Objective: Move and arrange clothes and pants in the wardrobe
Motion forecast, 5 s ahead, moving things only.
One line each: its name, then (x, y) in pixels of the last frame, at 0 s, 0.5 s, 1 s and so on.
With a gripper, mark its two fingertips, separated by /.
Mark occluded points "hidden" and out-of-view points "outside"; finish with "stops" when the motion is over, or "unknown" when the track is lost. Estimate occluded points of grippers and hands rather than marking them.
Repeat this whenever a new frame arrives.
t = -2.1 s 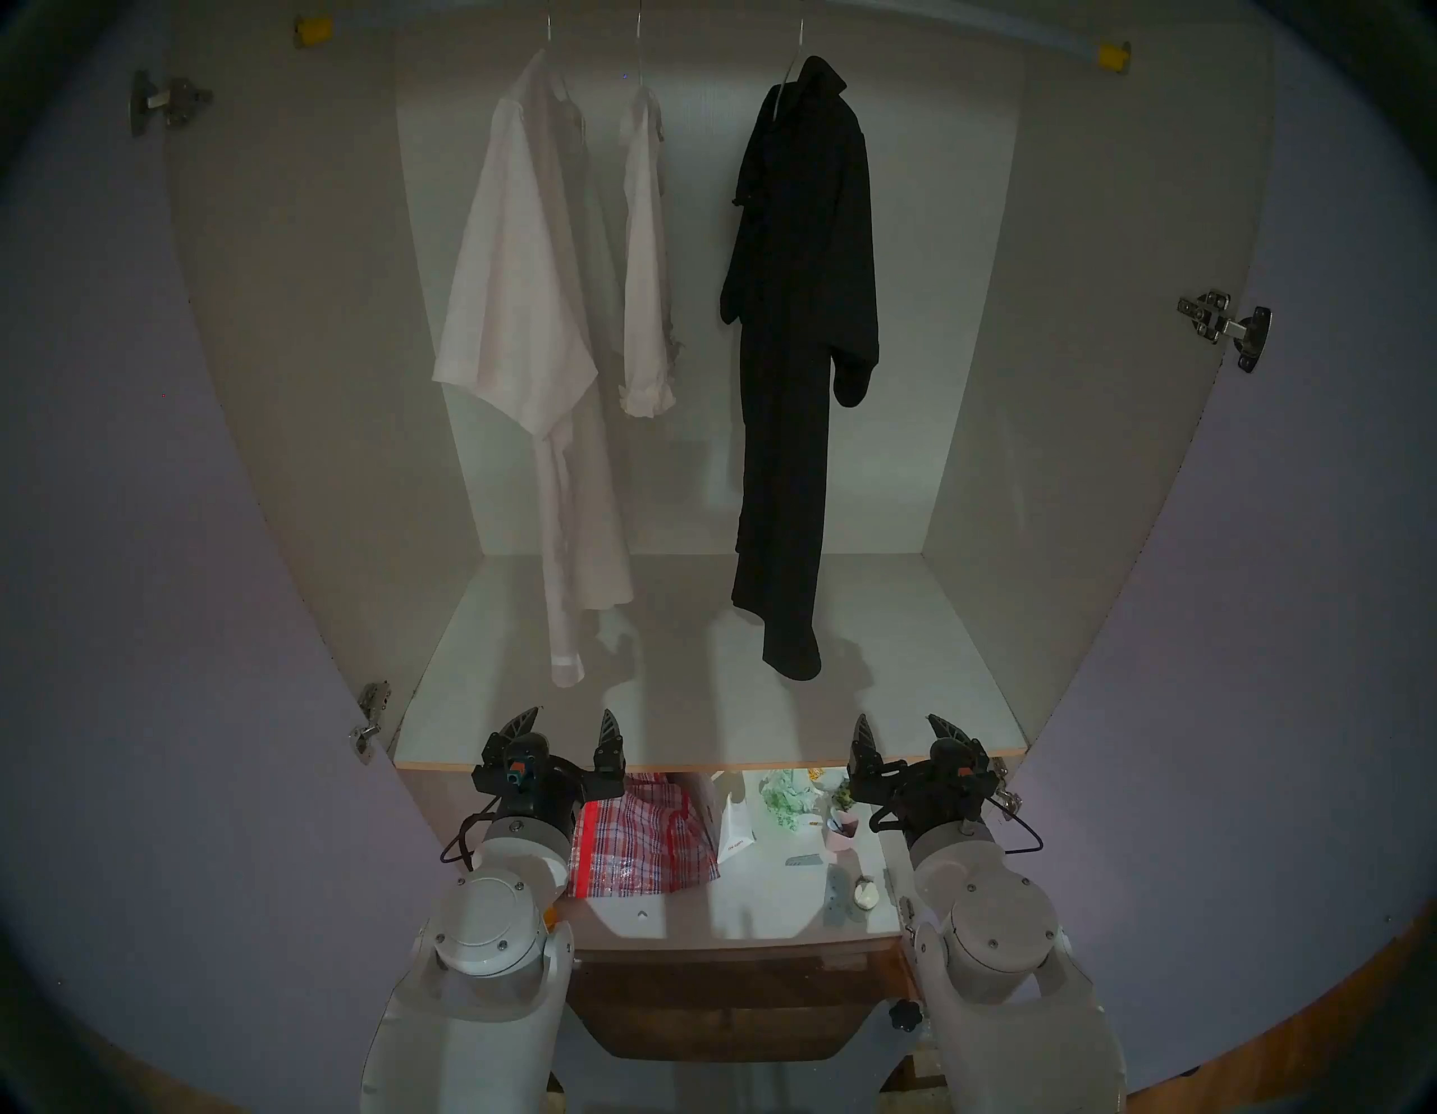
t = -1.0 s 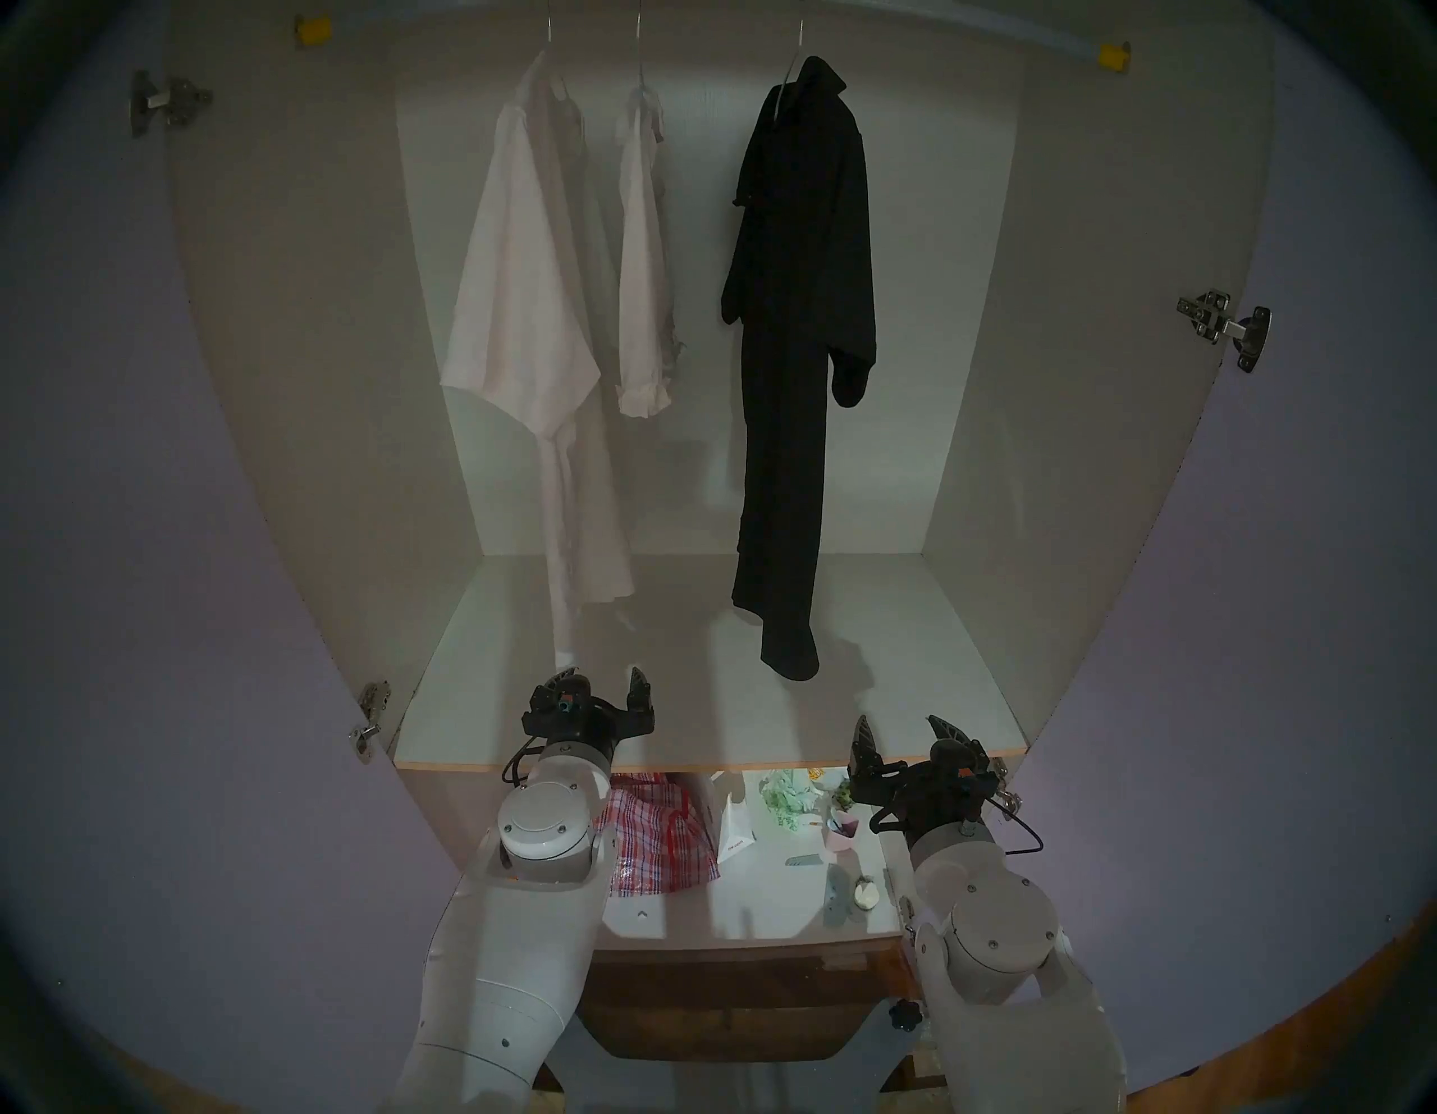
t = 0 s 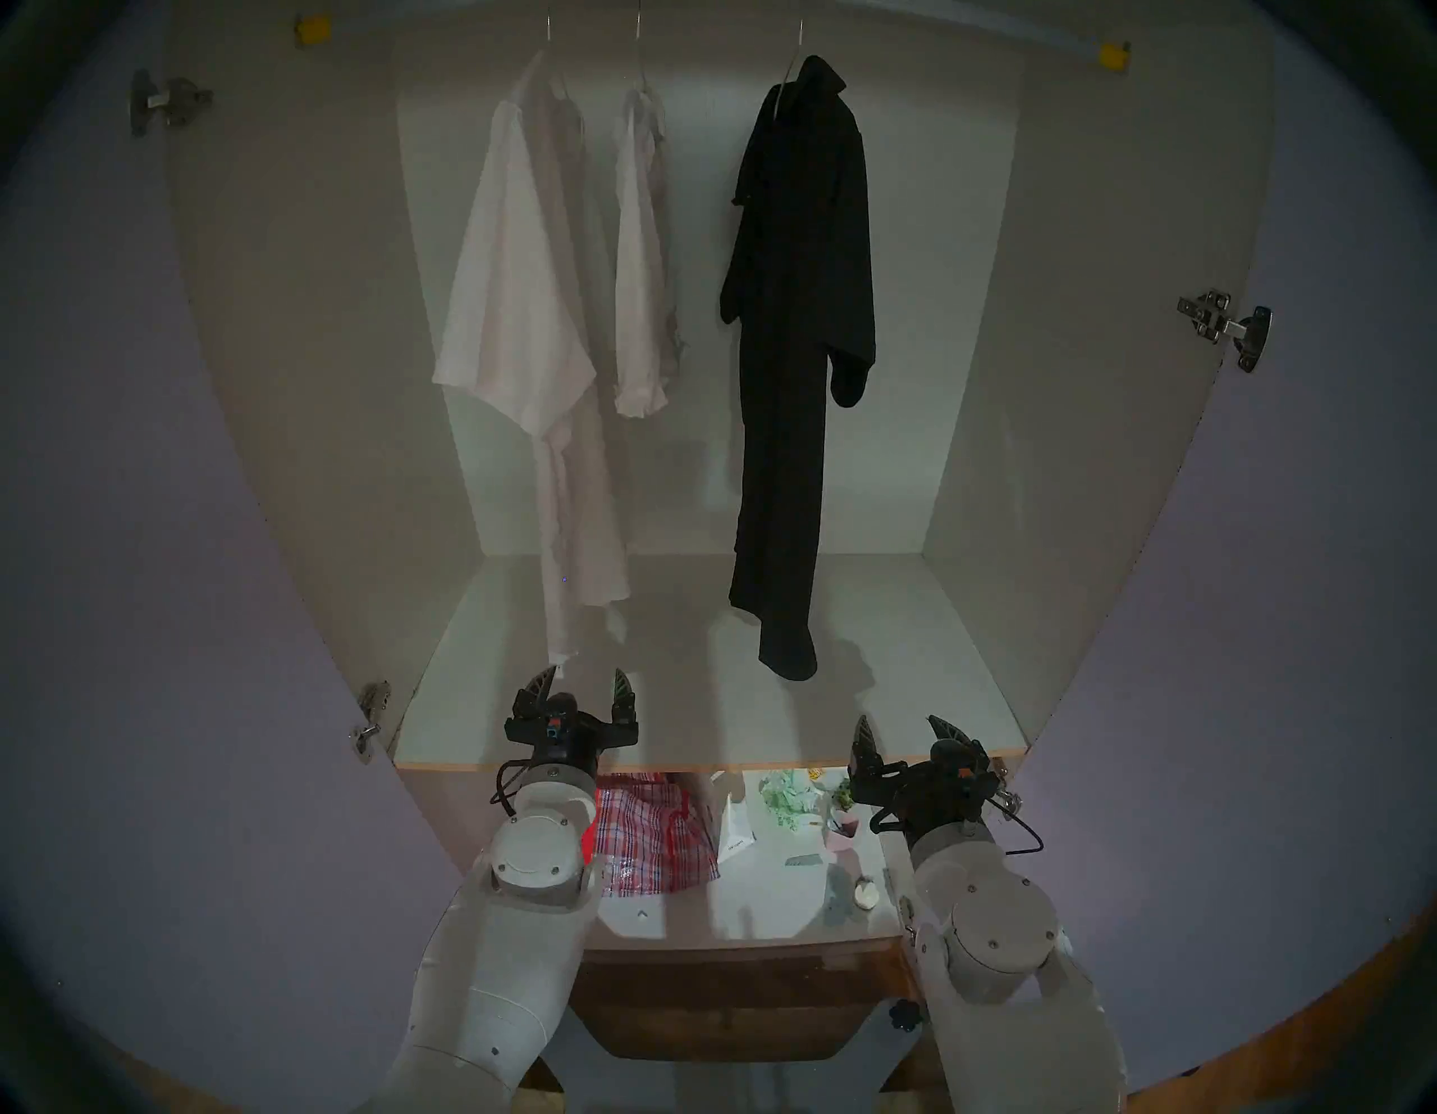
white T-shirt: (539, 348) (537, 348) (537, 348) (529, 346) (530, 343) (559, 338) (599, 331) (575, 314) (576, 317) (581, 335) (569, 344)
short white blouse: (642, 261) (642, 261) (642, 261) (641, 261) (640, 261) (647, 261) (667, 259) (674, 253) (690, 252) (693, 251) (675, 249)
robot's left gripper: (554, 675)/(613, 676) (552, 639)/(611, 651) (539, 623)/(594, 643) (538, 599)/(594, 623) (556, 582)/(604, 607) (652, 563)/(695, 601) (648, 568)/(670, 615) (582, 506)/(609, 541) (507, 472)/(560, 500) (521, 479)/(580, 516) (548, 483)/(599, 530)

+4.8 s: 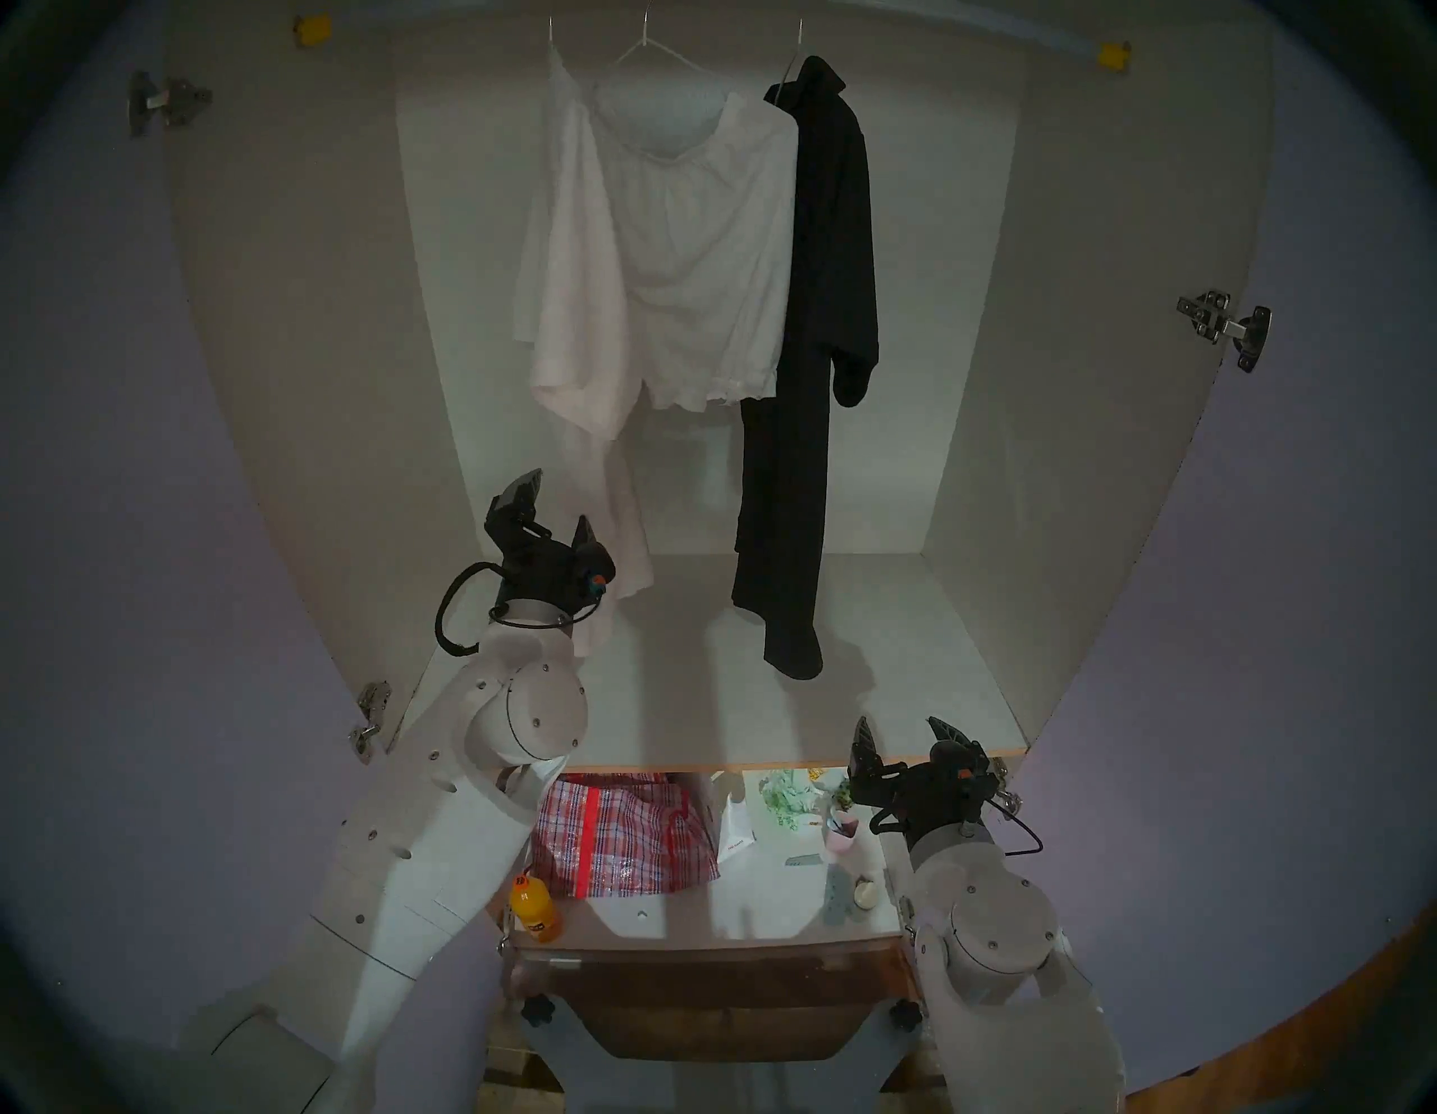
white T-shirt: (579, 341) (552, 348) (539, 348) (530, 348) (516, 344) (516, 341) (515, 341) (523, 341) (529, 338) (600, 326) (613, 317)
short white blouse: (683, 249) (665, 249) (660, 252) (642, 256) (629, 247) (624, 243) (622, 241) (625, 240) (623, 240) (658, 245) (680, 246)
robot's left gripper: (539, 468)/(582, 513) (513, 491)/(561, 543) (503, 504)/(550, 557) (481, 487)/(525, 540) (525, 464)/(563, 515) (464, 482)/(496, 540) (452, 475)/(480, 531) (508, 491)/(532, 539) (503, 403)/(540, 448) (619, 382)/(666, 423) (674, 399)/(721, 442)

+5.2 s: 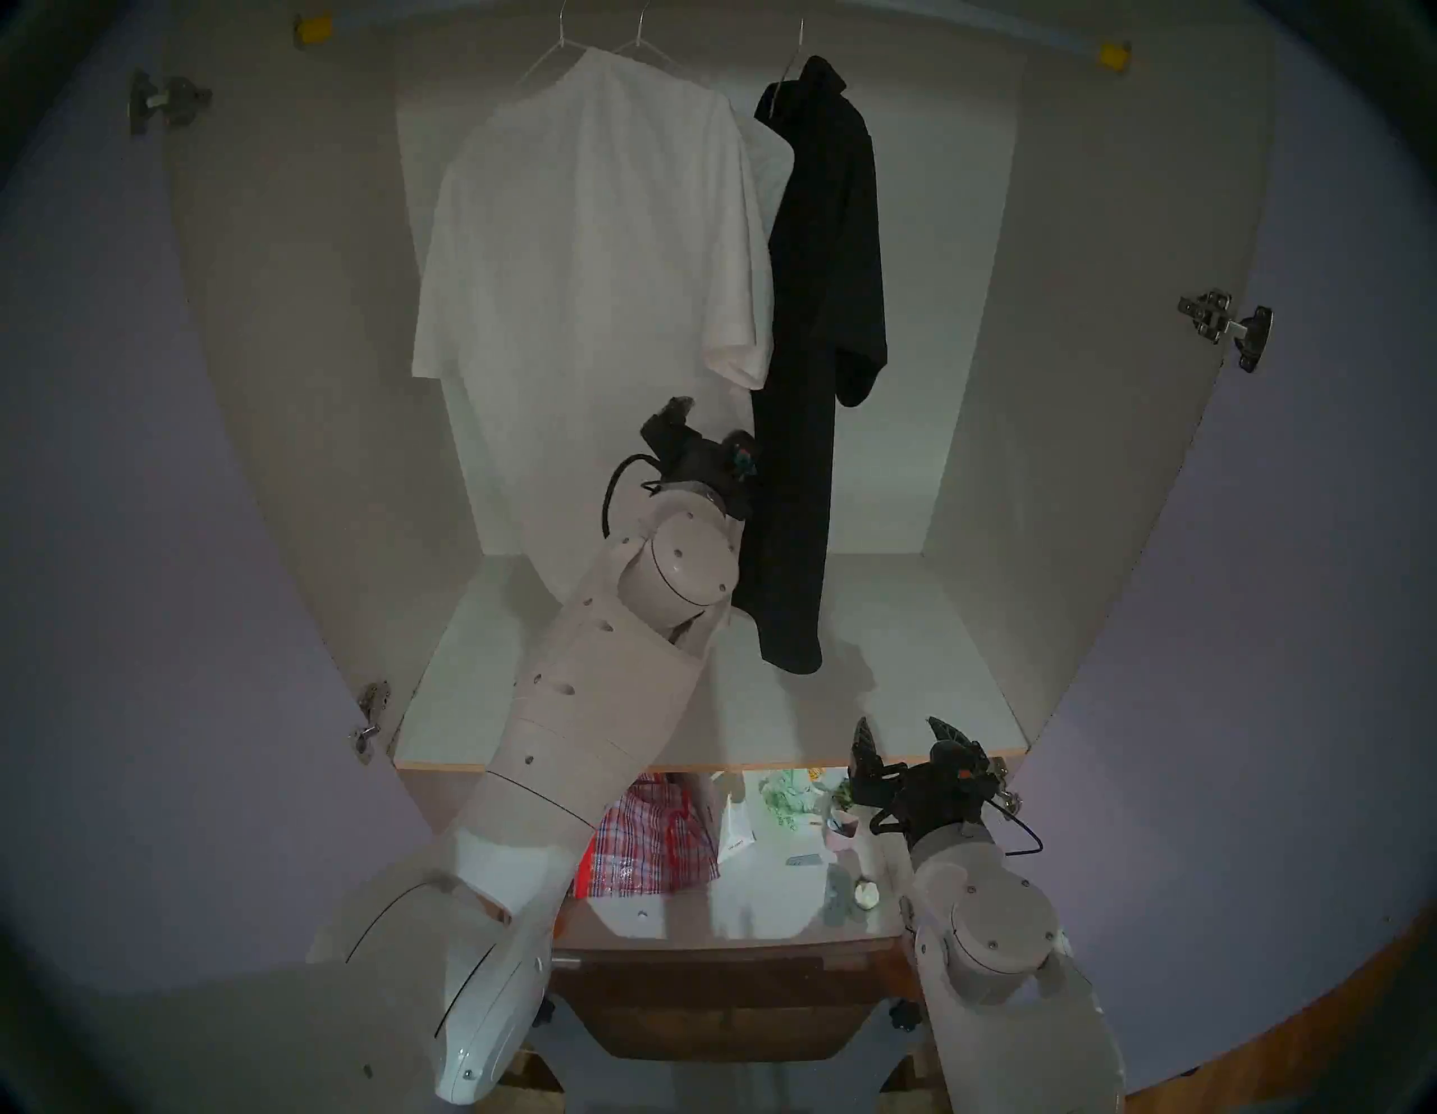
white T-shirt: (597, 314) (578, 319) (587, 324) (589, 338) (555, 345) (545, 349) (550, 352) (580, 348) (615, 327) (601, 312) (630, 300)
short white blouse: (683, 245) (675, 247) (686, 248) (664, 250) (653, 257) (650, 261) (645, 259) (659, 254) (688, 248) (695, 241) (712, 235)
black collared shirt: (802, 344) (811, 346) (824, 345) (821, 344) (820, 344) (819, 342) (818, 339) (819, 339) (818, 341) (823, 341) (832, 340)
robot's left gripper: (691, 399)/(739, 443) (758, 403)/(803, 452) (652, 375)/(711, 430) (565, 424)/(609, 479) (541, 399)/(571, 450) (510, 406)/(538, 457) (482, 405)/(502, 454) (543, 386)/(563, 433) (603, 303)/(643, 348) (631, 342)/(671, 387) (743, 355)/(787, 402)

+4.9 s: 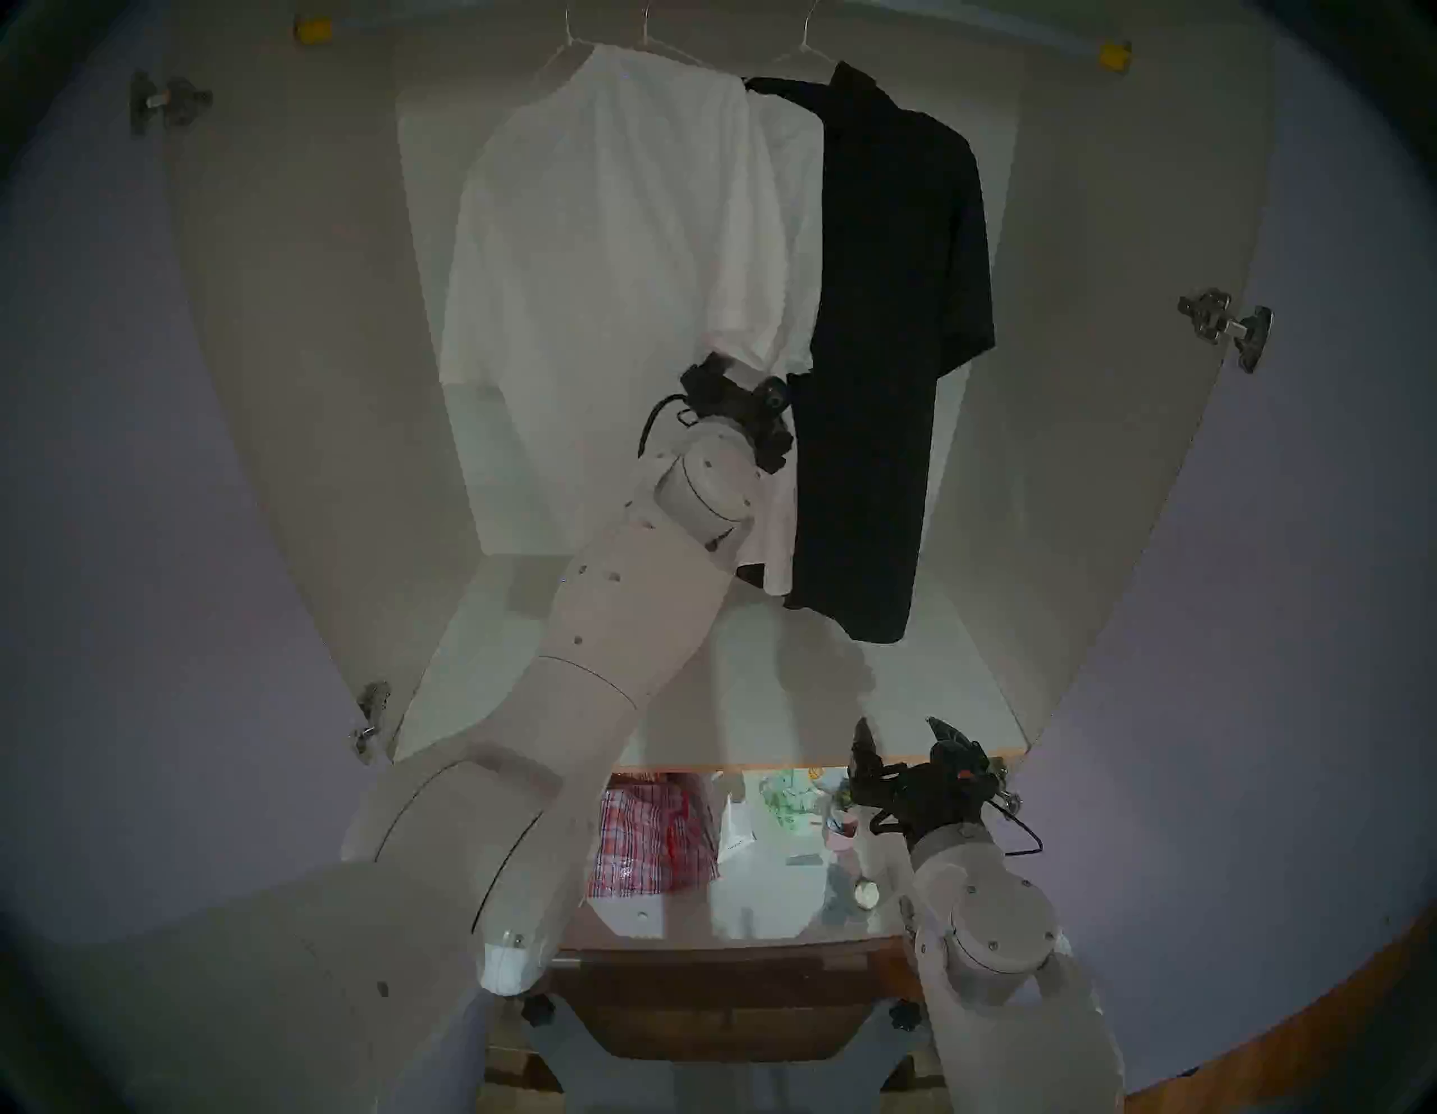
white T-shirt: (626, 301) (638, 301) (612, 313) (572, 320) (576, 326) (591, 332) (583, 338) (559, 345) (535, 351) (522, 350) (513, 346)
short white blouse: (710, 236) (715, 234) (698, 239) (687, 246) (680, 248) (674, 249) (665, 251) (655, 254) (644, 258) stops
robot's left gripper: (731, 361)/(774, 407) (773, 364)/(817, 411) (834, 375)/(879, 425) (796, 314)/(862, 363) (744, 376)/(816, 415) (729, 417)/(802, 448) (659, 447)/(729, 447) (606, 483)/(657, 453) (568, 522)/(621, 491) (523, 511)/(563, 465) (464, 515)/(500, 461)

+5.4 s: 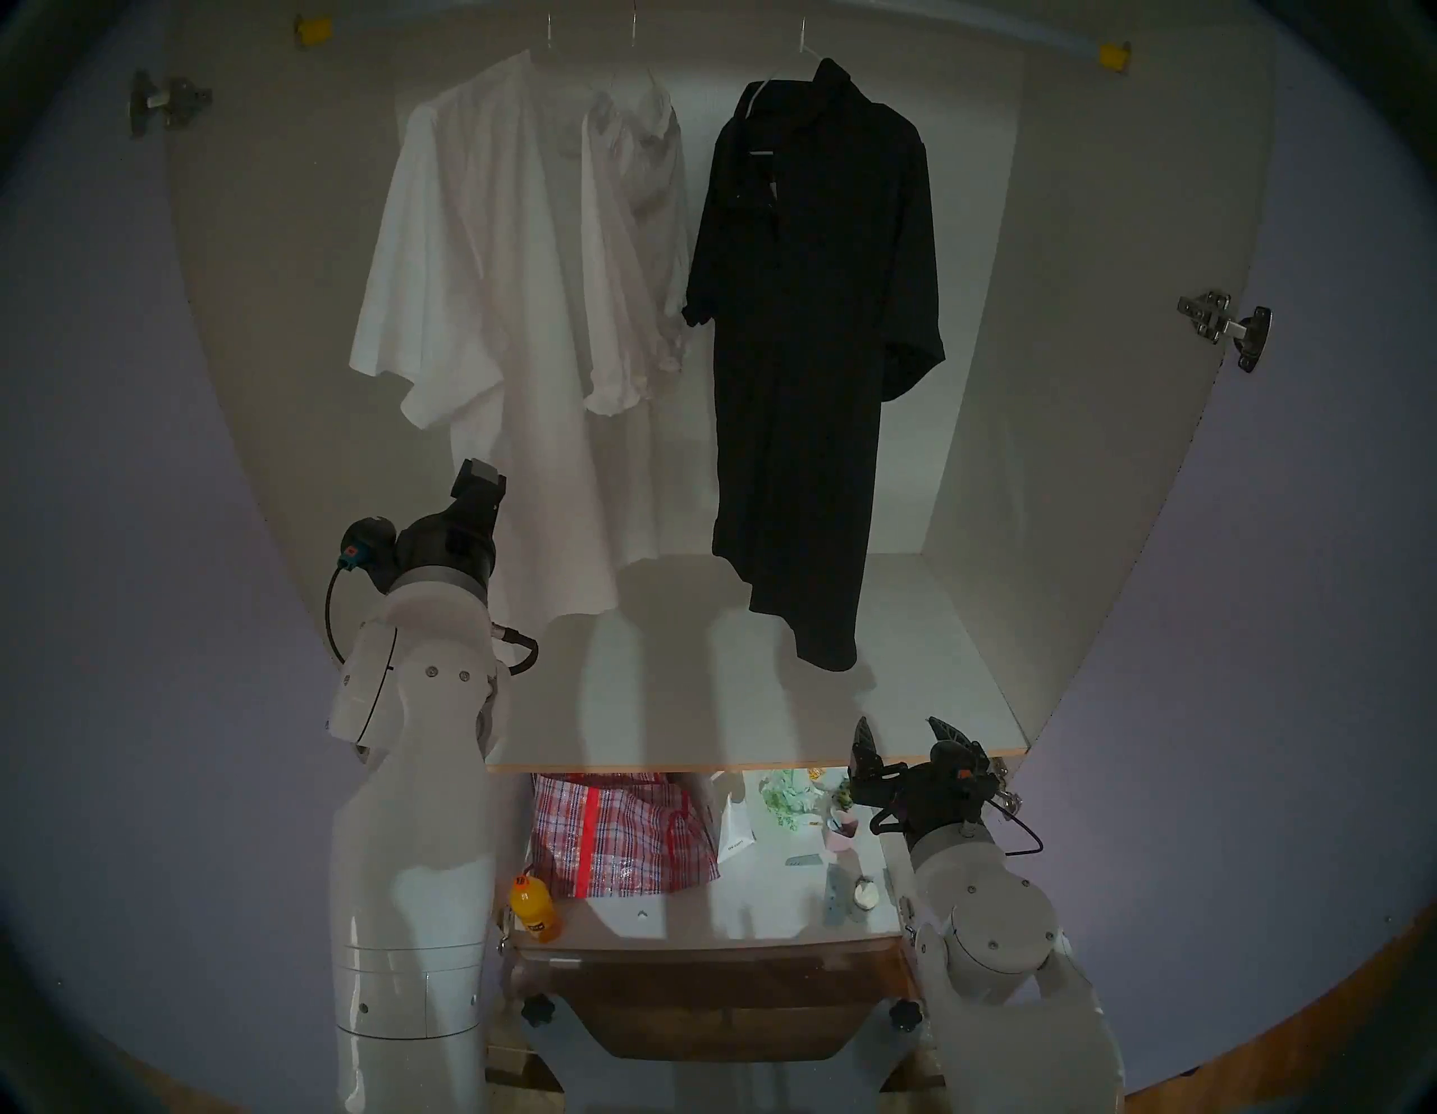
white T-shirt: (505, 344) (509, 344) (510, 344) (509, 344) (525, 342) (564, 342) (593, 342) (589, 334) (585, 325) (602, 320) (654, 313)
short white blouse: (633, 247) (635, 247) (632, 247) (628, 247) (634, 247) (642, 249) (655, 250) (669, 247) (684, 244) (688, 244) (714, 239)
robot's left gripper: (440, 521)/(471, 463) (424, 522)/(450, 462) (461, 487)/(487, 429) (438, 495)/(466, 438) (502, 459)/(533, 411) (542, 426)/(577, 382) (583, 399)/(624, 361) (525, 376)/(567, 337) (517, 394)/(565, 364) (536, 343)/(594, 339) (630, 341)/(687, 346)

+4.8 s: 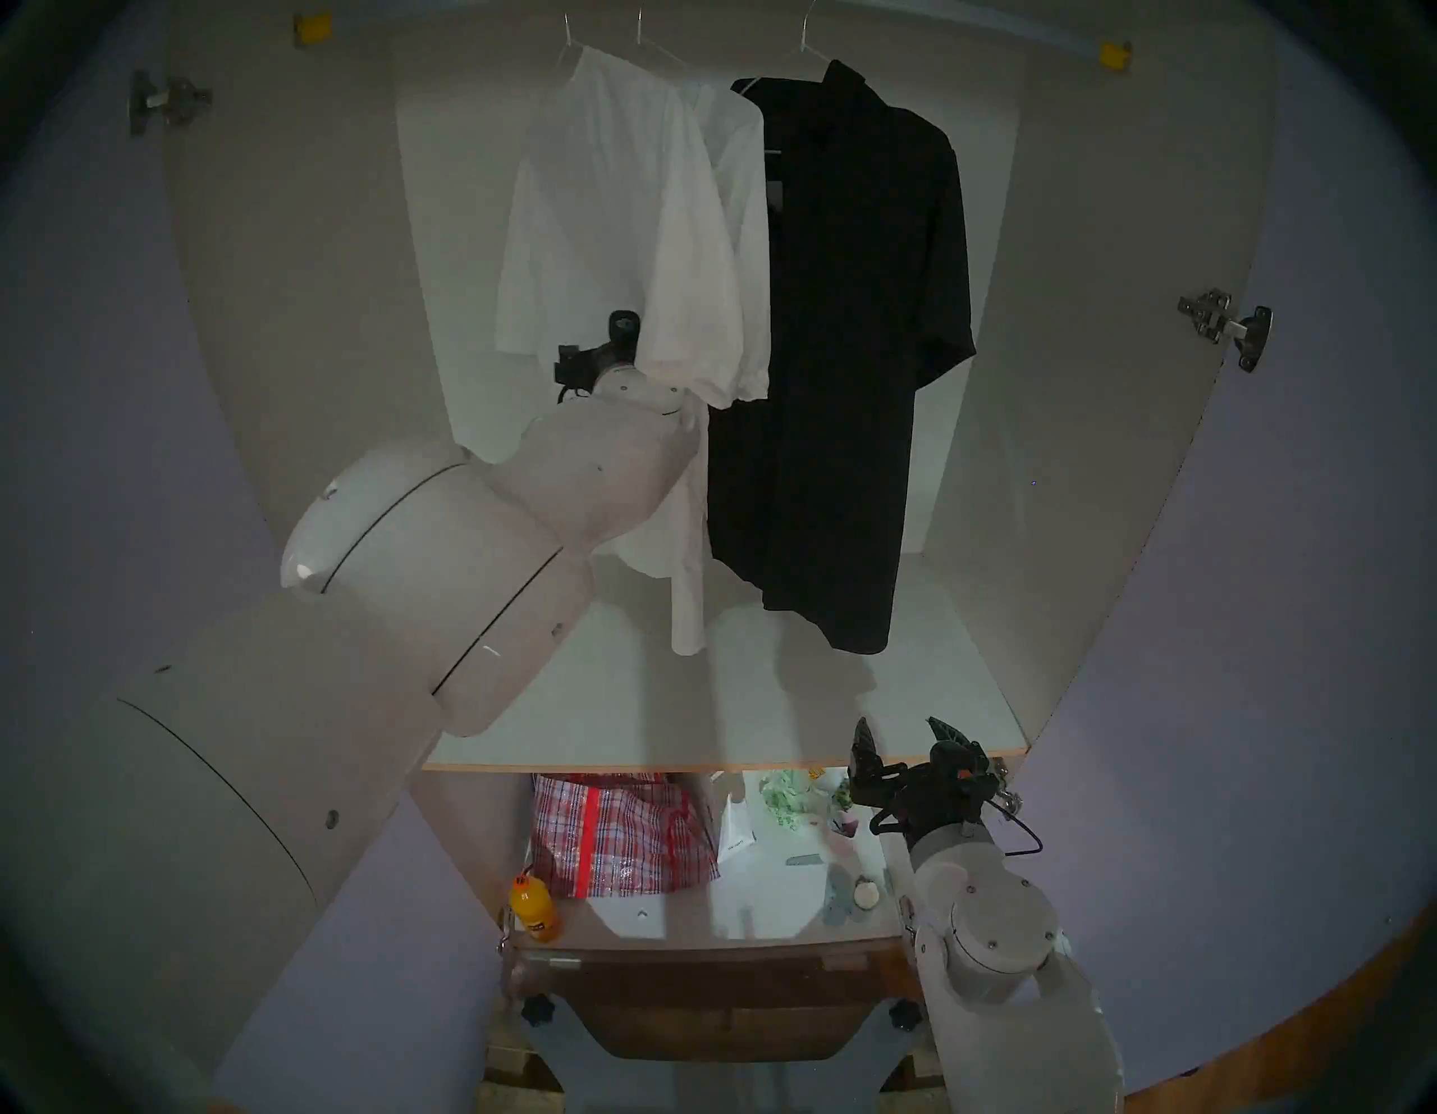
white T-shirt: (620, 319) (705, 303) (790, 294) (839, 300) (847, 325) (804, 321) (826, 330) (793, 323) (754, 335) (718, 347) (696, 341)
short white blouse: (687, 245) (754, 229) (813, 225) (859, 228) (858, 243) (824, 243) (847, 247) (821, 247) (814, 250) (806, 253) (779, 249)
black collared shirt: (824, 344) (842, 341) (883, 341) (914, 328) (913, 331) (864, 335) (900, 335) (866, 339) (867, 350) (862, 357) (808, 339)
robot's left gripper: (574, 344)/(632, 346) (726, 333)/(785, 344) (816, 332)/(877, 348) (971, 324)/(1036, 354) (984, 360)/(1048, 391) (934, 354)/(1001, 371) (946, 320)/(1014, 351) (809, 340)/(884, 352) (690, 336)/(774, 333) (623, 435)/(686, 473) (569, 440)/(630, 477)

